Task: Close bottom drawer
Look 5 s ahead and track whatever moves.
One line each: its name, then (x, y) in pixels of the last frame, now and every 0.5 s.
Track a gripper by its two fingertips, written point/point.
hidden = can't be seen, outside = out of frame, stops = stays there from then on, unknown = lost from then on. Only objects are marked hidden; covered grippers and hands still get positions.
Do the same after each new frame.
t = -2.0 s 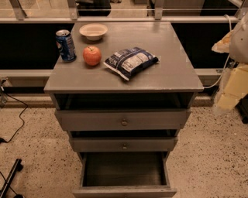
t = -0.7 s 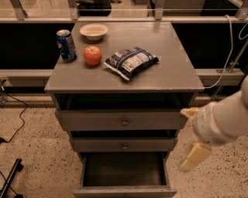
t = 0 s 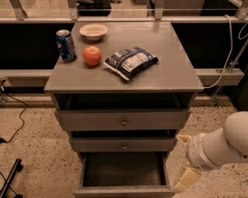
robot gripper with yellow fingers: (176, 137)/(173, 191) (171, 142)/(169, 193) (167, 150)/(160, 196) (165, 156)/(157, 196) (158, 160)/(155, 196) (154, 166)/(150, 196) (151, 173)/(148, 196) (148, 181)/(146, 196) (144, 191)/(143, 196) (142, 196)/(142, 196) (139, 196)/(139, 196)

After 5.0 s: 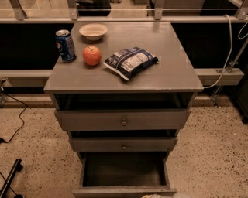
gray bottom drawer: (125, 175) (125, 175) (125, 172) (125, 169) (124, 168) (124, 166) (124, 162) (124, 158) (124, 155) (124, 153) (124, 152)
robot gripper with yellow fingers: (139, 196)/(139, 196) (134, 196)/(134, 196) (130, 194)/(130, 195) (128, 189)/(128, 191) (127, 187)/(127, 189) (129, 185)/(129, 187) (134, 179)/(133, 181) (135, 174)/(134, 176) (135, 169)/(135, 171) (136, 166)/(135, 168) (136, 165)/(136, 167)

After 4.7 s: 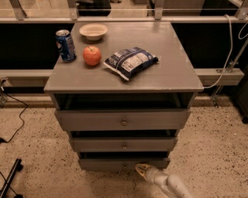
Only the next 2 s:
robot gripper with yellow fingers: (136, 166)/(136, 167) (137, 165)/(136, 166) (138, 163)/(138, 165) (140, 163)/(140, 164) (142, 166)/(141, 167)

